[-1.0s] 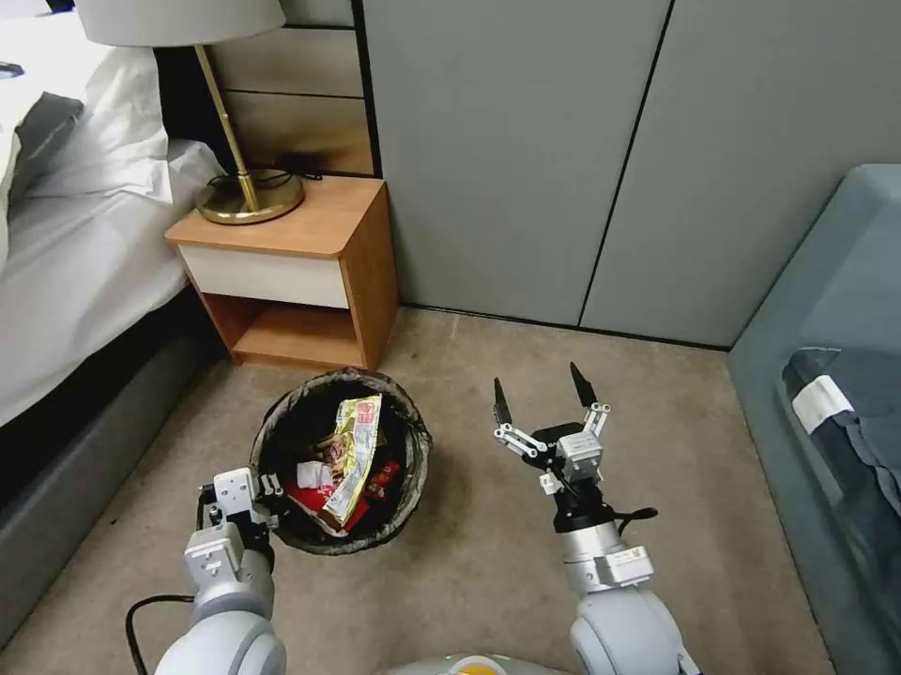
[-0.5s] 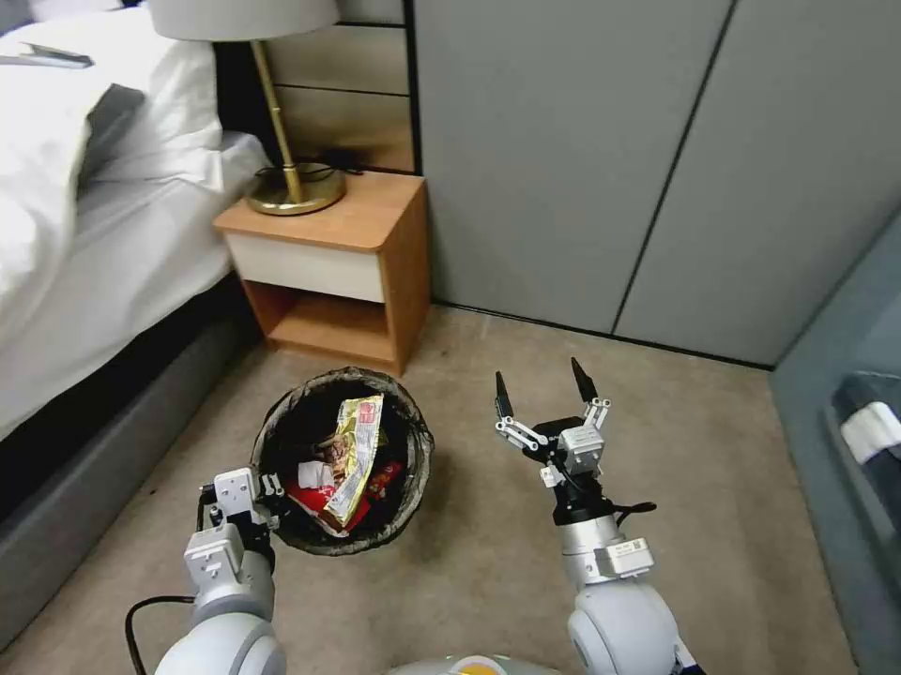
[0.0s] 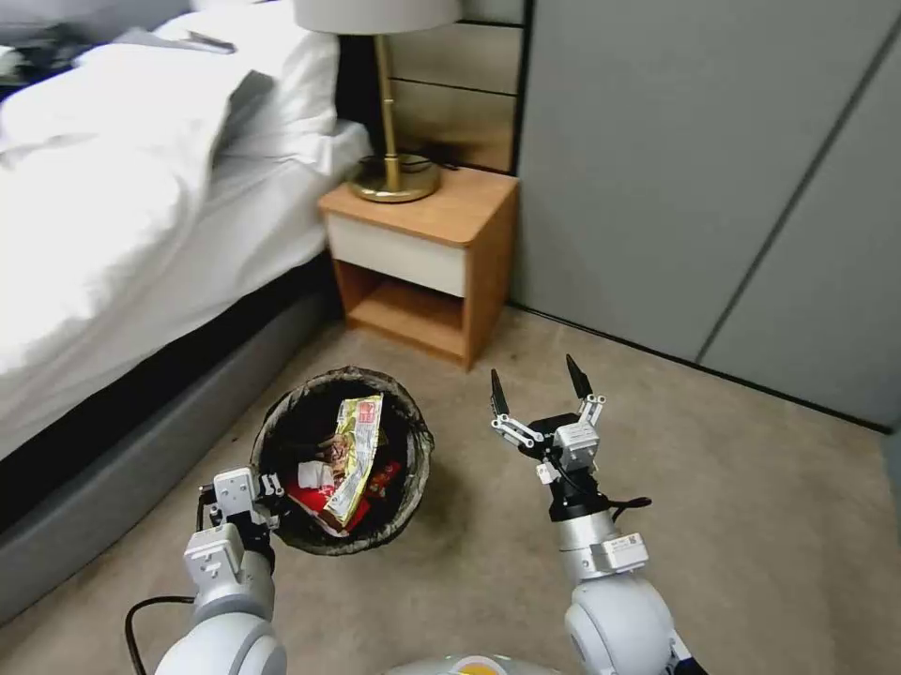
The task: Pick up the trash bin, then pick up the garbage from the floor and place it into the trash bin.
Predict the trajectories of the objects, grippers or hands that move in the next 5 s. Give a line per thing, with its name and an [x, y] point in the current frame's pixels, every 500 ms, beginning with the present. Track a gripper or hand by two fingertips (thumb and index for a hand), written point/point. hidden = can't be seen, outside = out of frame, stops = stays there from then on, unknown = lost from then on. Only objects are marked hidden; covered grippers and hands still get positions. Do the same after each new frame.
human hand on the right: outside outside [105, 82]/[117, 85] [168, 144]/[162, 153] [326, 108]/[324, 120] [436, 86]/[434, 99] [491, 83]/[483, 94] [627, 87]/[616, 97] [818, 97]/[804, 107] outside outside
human hand on the left: outside outside outside [45, 84]/[62, 84] [146, 82]/[163, 79] [284, 73]/[300, 70] [447, 64]/[459, 64] outside outside outside outside
robot's right gripper: [566, 359]/[495, 374] [565, 356]/[493, 371] [561, 354]/[490, 370] [557, 354]/[486, 370] [556, 352]/[484, 370] [553, 352]/[481, 370] [552, 352]/[481, 370] [552, 353]/[480, 372] [550, 355]/[478, 374] stops

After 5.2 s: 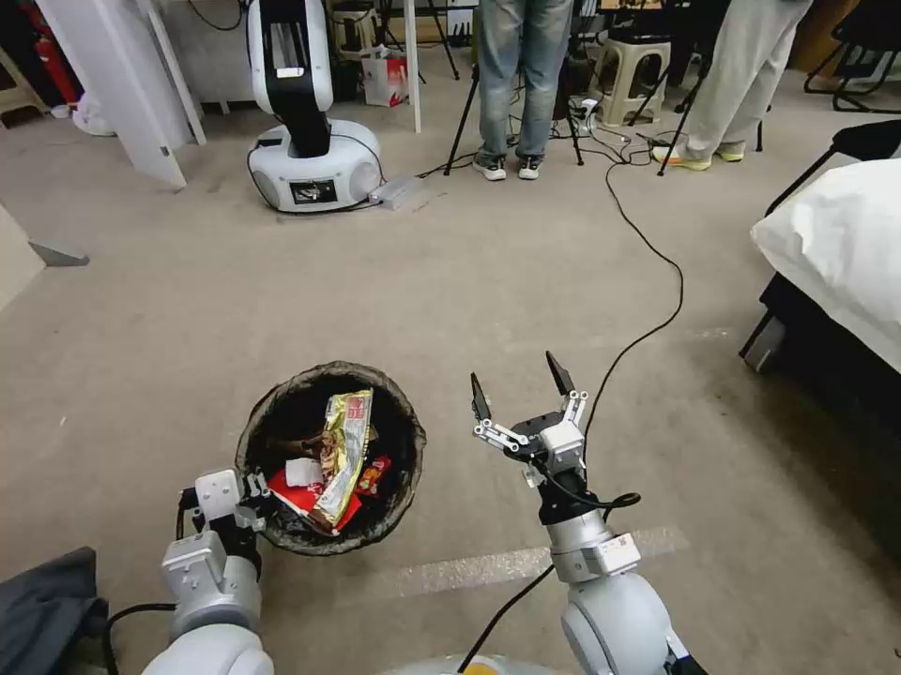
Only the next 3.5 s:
trash bin with black liner and wrappers: [331, 458] [342, 475] [352, 499] [355, 484] [338, 486] [321, 488] stops
robot's left gripper: [248, 452]/[248, 452] [258, 466]/[259, 465] [274, 494]/[274, 494] [281, 480]/[283, 479] [269, 467]/[304, 455] [250, 471]/[313, 447] [214, 462]/[285, 438] [226, 451]/[307, 446]
robot's right gripper: [547, 356]/[475, 378] [549, 355]/[477, 376] [549, 358]/[477, 380] [542, 364]/[470, 388] [533, 368]/[462, 394] [532, 370]/[460, 398] [543, 367]/[470, 390] [550, 374]/[478, 391]

